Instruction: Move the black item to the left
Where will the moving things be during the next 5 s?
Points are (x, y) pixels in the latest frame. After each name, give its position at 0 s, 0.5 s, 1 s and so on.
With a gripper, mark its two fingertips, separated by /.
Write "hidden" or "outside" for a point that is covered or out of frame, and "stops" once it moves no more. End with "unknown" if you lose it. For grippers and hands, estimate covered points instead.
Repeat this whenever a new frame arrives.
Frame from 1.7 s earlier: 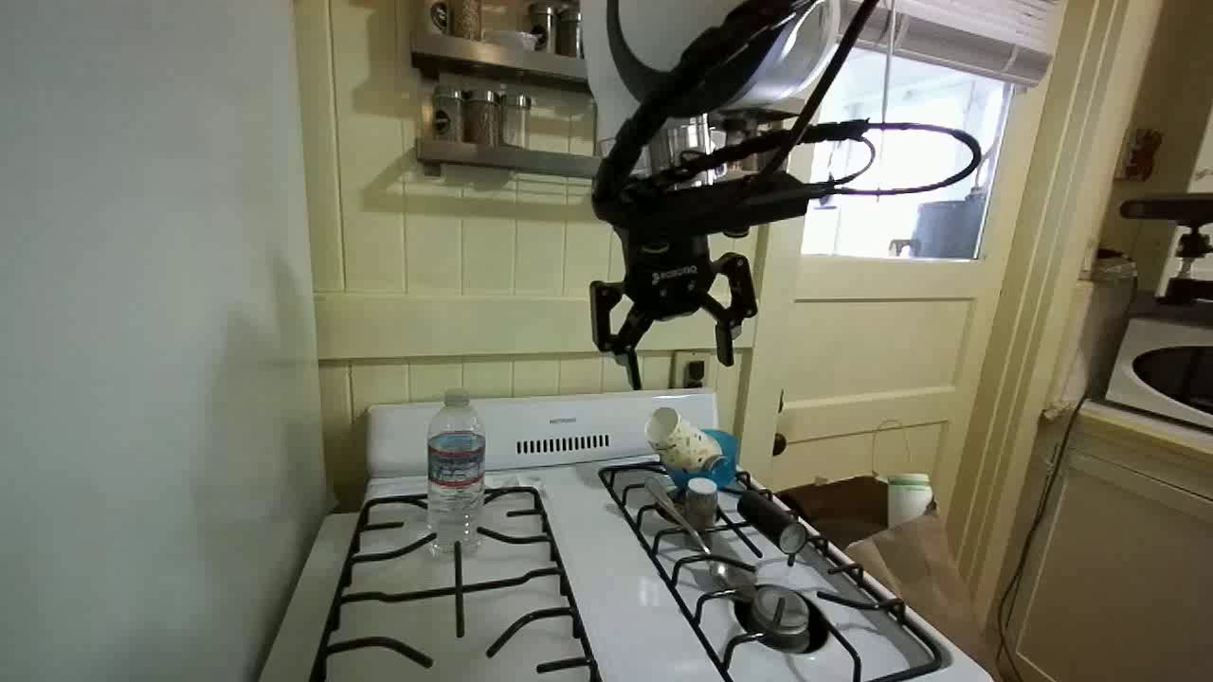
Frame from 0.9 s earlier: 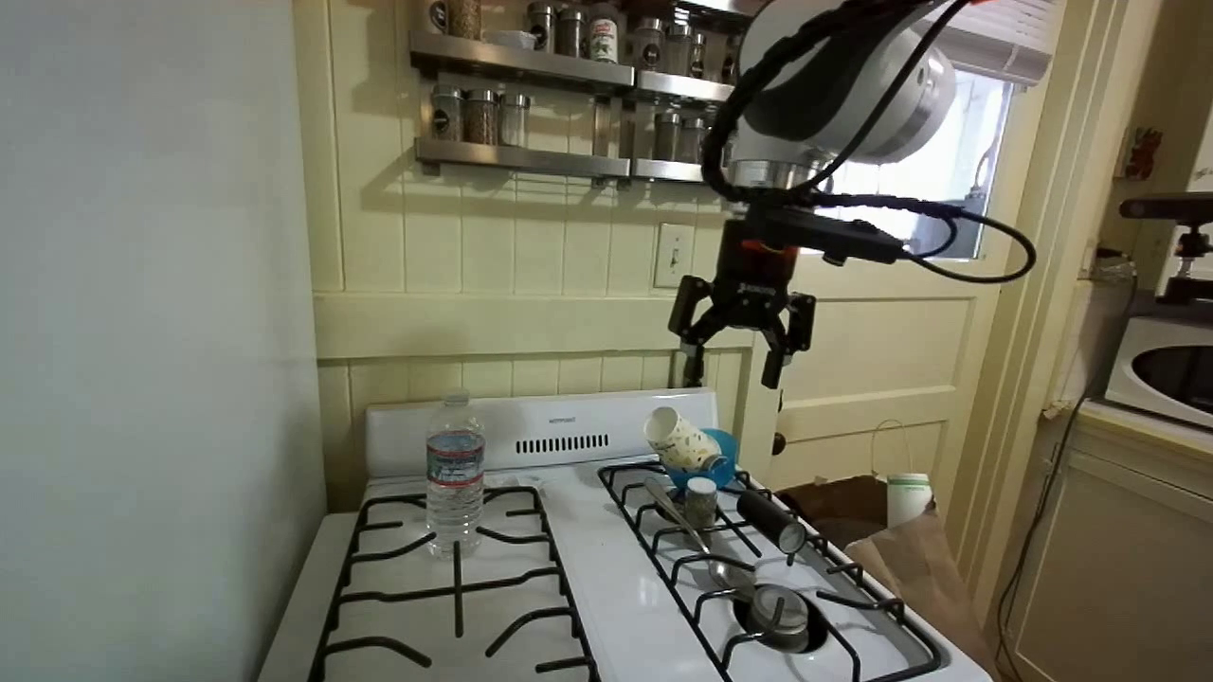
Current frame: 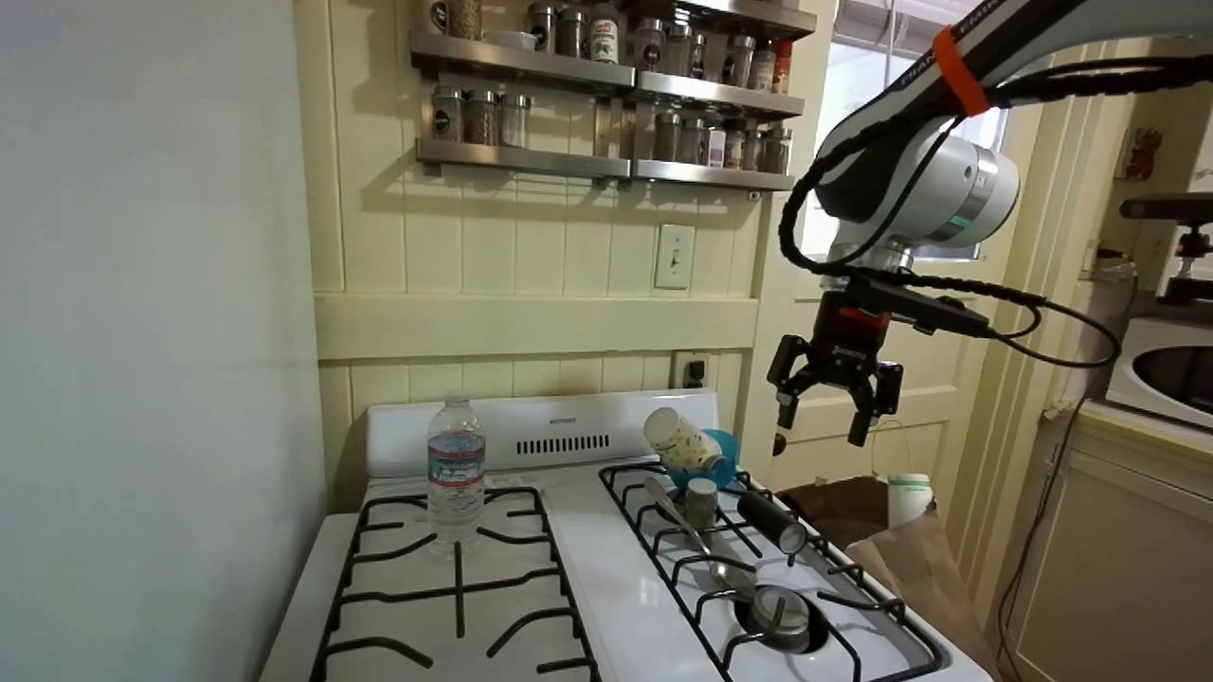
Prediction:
gripper: (852, 445)/(787, 430) (868, 473)/(805, 463) (860, 474)/(798, 466) (798, 481)/(743, 473) (775, 491)/(722, 485) (782, 498)/(728, 489) (778, 509)/(738, 501) (767, 512)/(734, 506) (746, 504)/(744, 504) (759, 503)/(729, 498) (766, 496)/(709, 488)

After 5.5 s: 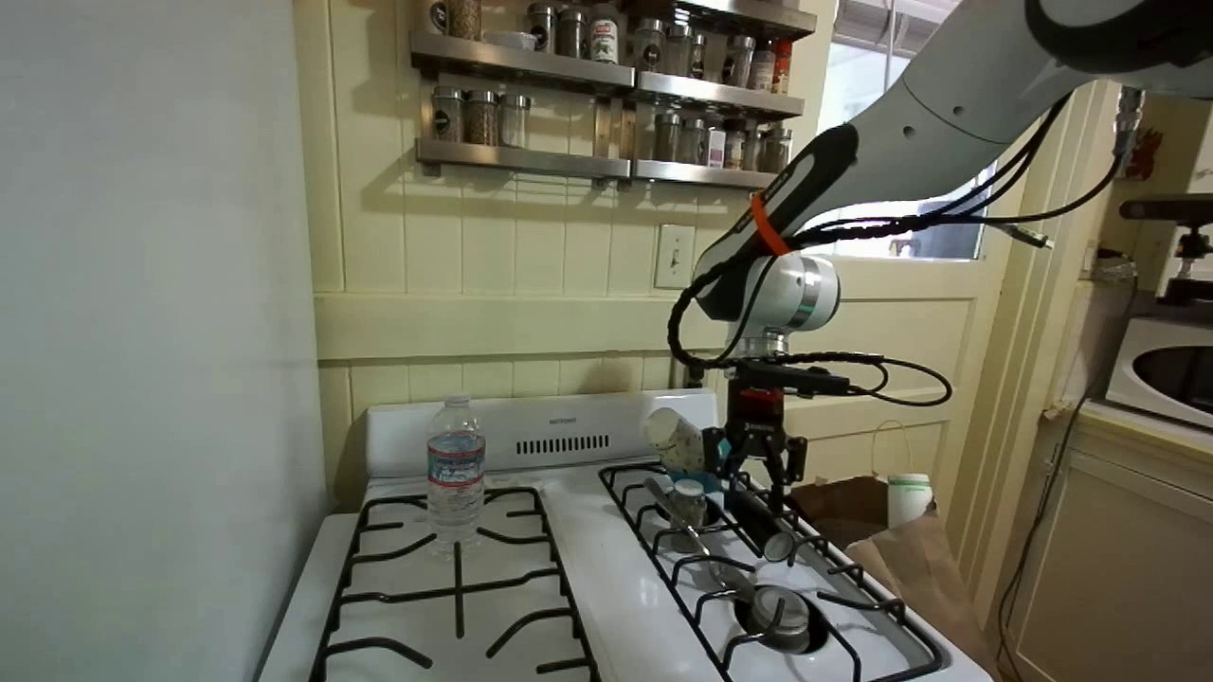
black cylindrical can: (760, 527) (760, 527) (760, 527) (760, 527) (760, 527) (759, 525) (755, 500) (732, 477) (719, 451) (718, 439) (667, 427)
gripper: (777, 514)/(731, 511) (787, 510)/(740, 509) (770, 510)/(730, 510) (762, 513)/(730, 512) (765, 512)/(724, 511) (755, 513)/(728, 512) (748, 485)/(722, 484) (715, 455)/(691, 455) (694, 422)/(675, 423) (697, 411)/(685, 412) (660, 395)/(649, 400)

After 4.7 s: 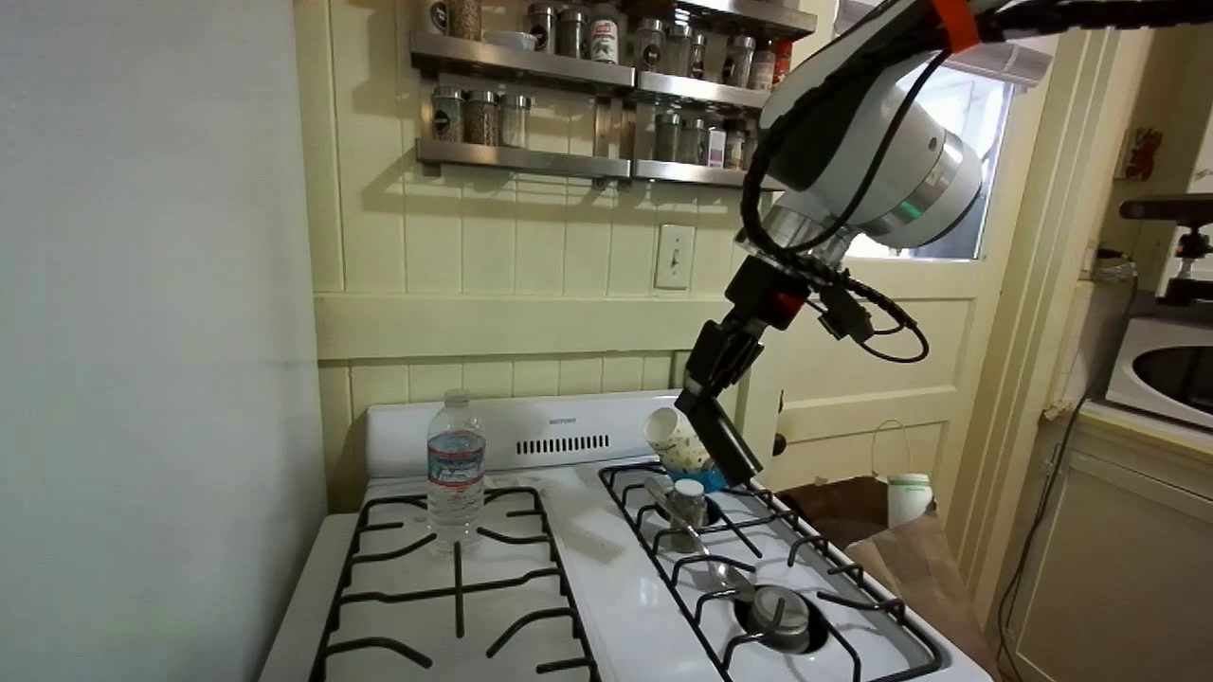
black cylindrical can: (718, 436) (624, 420) (538, 405) (552, 445) (563, 498) (542, 496) (521, 494) (505, 497) (486, 513) (478, 533) (492, 548)
gripper: (695, 411)/(683, 412) (600, 391)/(590, 400) (517, 371)/(509, 379) (527, 407)/(537, 414) (533, 464)/(544, 477) (508, 457)/(516, 472) (490, 442)/(495, 458) (482, 461)/(488, 477) (454, 479)/(461, 494) (446, 490)/(453, 505) (445, 484)/(459, 509)

